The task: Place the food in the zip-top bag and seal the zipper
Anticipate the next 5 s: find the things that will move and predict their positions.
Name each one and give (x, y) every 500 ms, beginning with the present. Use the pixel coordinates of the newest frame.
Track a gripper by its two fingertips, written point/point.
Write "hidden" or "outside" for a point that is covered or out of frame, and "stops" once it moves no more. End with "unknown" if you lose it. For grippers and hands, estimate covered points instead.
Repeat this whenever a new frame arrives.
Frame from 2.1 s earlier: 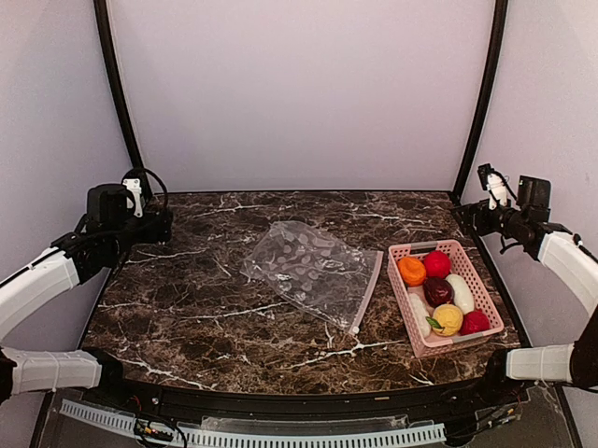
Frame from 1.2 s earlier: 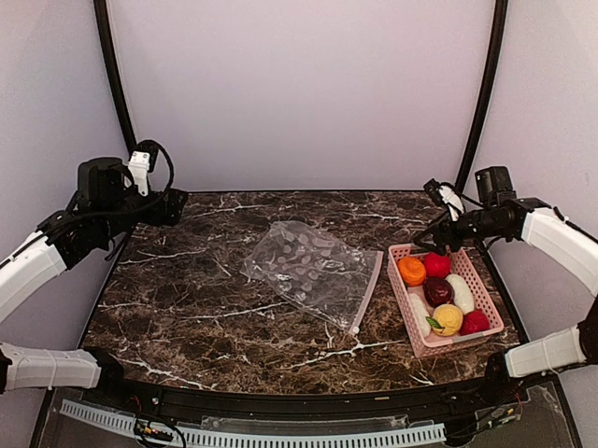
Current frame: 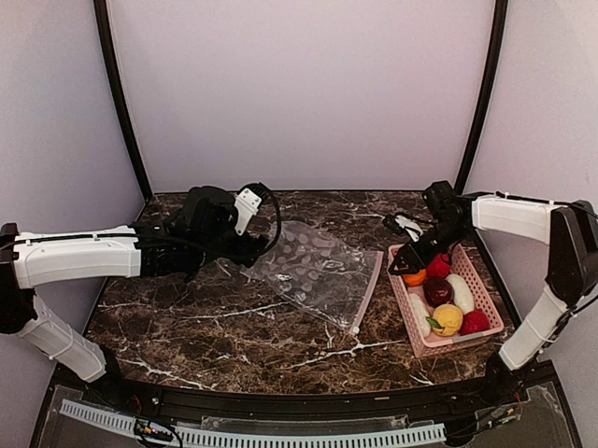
clear zip-top bag: (316, 272) (302, 271) (292, 270) (291, 270) (291, 270) (291, 270) (278, 274) (269, 279) (269, 279) (253, 281) (234, 284)
pink plastic basket: (443, 297) (429, 281) (414, 257) (410, 247) (410, 249) (409, 256) (393, 267) (376, 274) stops
dark red apple: (438, 291) (423, 275) (407, 252) (403, 245) (403, 246) (401, 252) (391, 265) (372, 269) (371, 272) stops
yellow lemon: (447, 319) (441, 298) (431, 273) (427, 266) (427, 269) (422, 279) (402, 293) (380, 301) (376, 302) stops
bright red apple: (436, 264) (416, 253) (398, 233) (393, 224) (392, 223) (395, 229) (384, 238) (371, 243) stops
orange: (412, 273) (396, 260) (381, 241) (375, 234) (374, 234) (374, 239) (360, 246) (344, 249) stops
wrinkled red fruit: (475, 324) (465, 295) (451, 265) (446, 258) (445, 260) (444, 271) (428, 285) (409, 296) stops
white radish: (460, 292) (443, 270) (426, 245) (421, 238) (422, 240) (423, 249) (409, 261) (395, 269) stops
white radish: (419, 314) (412, 295) (402, 271) (398, 263) (397, 265) (392, 273) (372, 285) (350, 290) stops
robot's left gripper: (235, 213)/(266, 238) (239, 212)/(268, 237) (239, 214)/(267, 238) (249, 221)/(273, 246) (255, 227)/(277, 252) (258, 230)/(281, 256) (260, 231)/(282, 257) (265, 233)/(289, 252) (281, 261)/(305, 270) (245, 296)/(272, 306) (195, 272)/(222, 280)
robot's right gripper: (391, 272)/(398, 265) (378, 267)/(381, 265) (361, 235)/(364, 234) (405, 203)/(415, 201) (432, 225)/(439, 222) (434, 228)/(435, 227) (419, 249)/(420, 249) (406, 258)/(413, 261) (423, 244)/(431, 246) (426, 233)/(433, 232) (424, 235)/(431, 234)

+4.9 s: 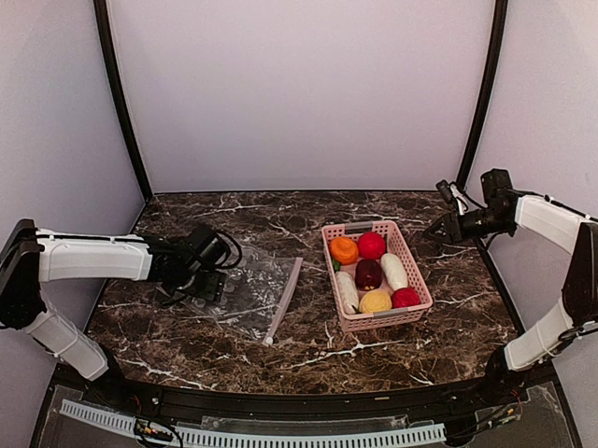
clear zip-top bag: (234, 284) (234, 284) (234, 284) (234, 284) (233, 284) (229, 281) (222, 270) (218, 257) (223, 266) stops
robot's left gripper: (192, 282)/(219, 289) (249, 254)/(276, 269) (278, 276)/(301, 291) (276, 284)/(296, 299) (276, 286)/(292, 300) (274, 288)/(279, 293) (262, 270)/(262, 270) (250, 253)/(250, 253) (251, 260)/(252, 260) stops
robot's right gripper: (425, 234)/(431, 233) (425, 237)/(432, 235) (425, 236)/(432, 234) (425, 236)/(432, 234) (425, 236)/(432, 234) (425, 236)/(432, 234) (422, 227)/(429, 224) (386, 248)/(393, 238) (372, 277)/(382, 264) (361, 279)/(376, 263) (361, 280)/(375, 266)

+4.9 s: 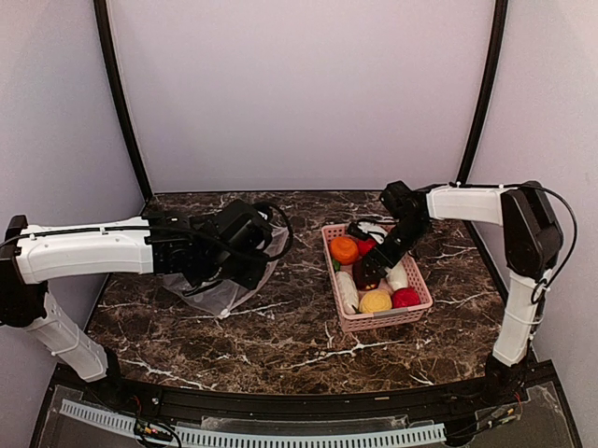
clear zip-top bag: (226, 267) (235, 263) (252, 252) (261, 248) (260, 249) (264, 257) (265, 254) (262, 249) (264, 239) (257, 229) (249, 231)
dark red apple: (366, 274) (369, 244) (333, 223) (316, 228) (307, 239) (308, 243) (290, 259) hidden hidden hidden hidden
robot's left gripper: (255, 261)/(255, 261) (263, 254)/(264, 254) (281, 241)/(281, 241) (291, 230)/(292, 231) (292, 220)/(293, 221) (298, 225)/(299, 225) (289, 228)/(290, 228) (285, 226)/(286, 226) (274, 220)/(275, 220) (237, 196)/(238, 196) (237, 205)/(238, 205)
robot's right gripper: (361, 280)/(375, 266) (367, 251)/(377, 238) (340, 217)/(340, 211) (316, 227)/(318, 230) (306, 239)/(314, 237) (299, 237)/(314, 236) (314, 221)/(330, 209) (316, 242)/(330, 235) (310, 212)/(310, 211) (306, 215)/(307, 215) (320, 224)/(324, 210)

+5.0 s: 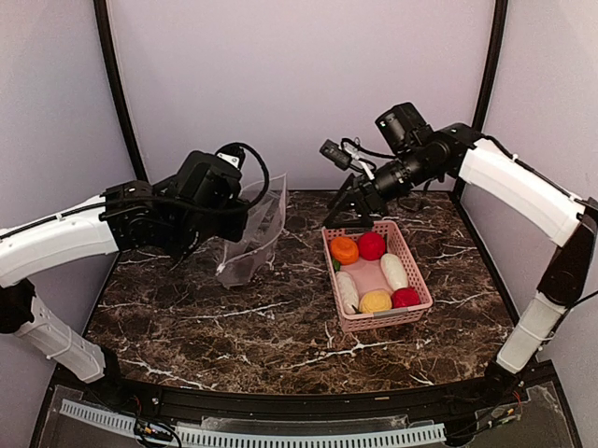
clear zip-top bag: (249, 231) (195, 212) (223, 256) (223, 254) (224, 254) (225, 254) (227, 254) (236, 258) (245, 256) (246, 250) (249, 259)
dark red apple: hidden (206, 245) (195, 275) (193, 276) (193, 276) (193, 276) (194, 276) (198, 278) (208, 277) (217, 278) (221, 295)
yellow lemon: (376, 303) (376, 303) (376, 303) (376, 303) (376, 303) (375, 304) (374, 291) (348, 229) (314, 212) (290, 216) (282, 232)
robot's left gripper: (234, 204)/(235, 204) (166, 171)/(166, 172) (236, 243)/(237, 243) (230, 228)/(230, 229) (232, 231)/(233, 231) (234, 232)/(234, 232) (238, 232)/(239, 232) (262, 235)/(262, 236) (276, 226)/(276, 226) (268, 220)/(269, 220) (268, 211)/(269, 211)
robot's right gripper: (326, 224)/(330, 209) (368, 251)/(376, 235) (377, 281)/(383, 262) (377, 296)/(383, 276) (375, 304)/(382, 286) (375, 308)/(380, 294) (374, 294)/(379, 281) (351, 229)/(353, 213) (319, 215)/(318, 204) (294, 216)/(297, 207) (284, 229)/(291, 219)

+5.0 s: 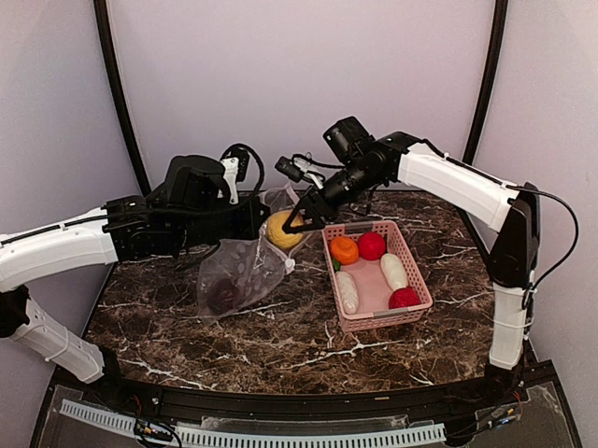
yellow lemon: (284, 230) (250, 271) (242, 272) (245, 274) stops
bright red apple: (372, 245) (372, 245) (372, 245) (372, 245) (372, 245) (372, 245) (372, 246) (371, 248) (372, 249) (376, 223) (338, 220)
robot's left gripper: (268, 212)/(269, 211) (271, 213)/(271, 213) (259, 215)/(259, 215) (251, 225)/(252, 225) (250, 229)/(251, 229) (252, 228)/(252, 228) (254, 230)/(254, 230) (254, 231)/(254, 231) (254, 231)/(254, 231) (256, 232)/(256, 232) (260, 229)/(260, 229)
robot's right gripper: (285, 230)/(292, 220) (275, 228)/(284, 213) (329, 227)/(333, 207) (370, 258)/(379, 242) (373, 259)/(386, 241) (364, 248)/(380, 231) (364, 247)/(381, 233) (360, 250)/(378, 237) (362, 251)/(378, 240) (369, 226)/(383, 213) (335, 230)/(338, 210)

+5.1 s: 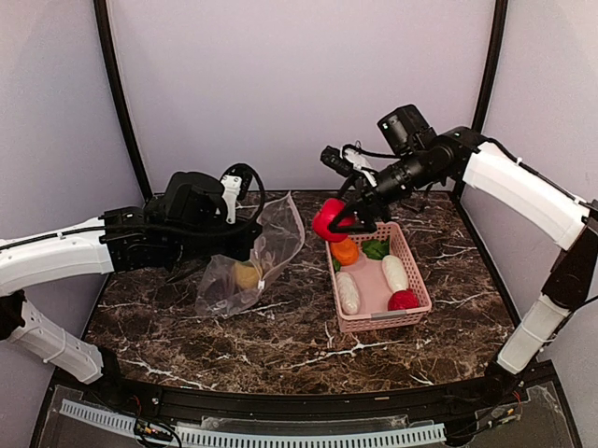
bright red apple: (332, 220) (295, 213) (286, 224) (264, 250) (241, 284) stops
robot's left gripper: (260, 229)/(260, 229) (260, 227)/(260, 227) (259, 224)/(259, 224) (260, 223)/(260, 223) (258, 222)/(258, 222) (252, 224)/(253, 224) (252, 228)/(253, 228) (248, 223)/(249, 223) (246, 224)/(246, 224) stops
robot's right gripper: (330, 228)/(332, 208) (291, 223)/(291, 205) (282, 232)/(286, 213) (272, 242)/(281, 213) (303, 223)/(311, 189) (357, 238)/(368, 210) (359, 250)/(373, 229) (339, 244)/(355, 225) (334, 252)/(352, 235) (336, 258)/(353, 242) (344, 255)/(359, 241)

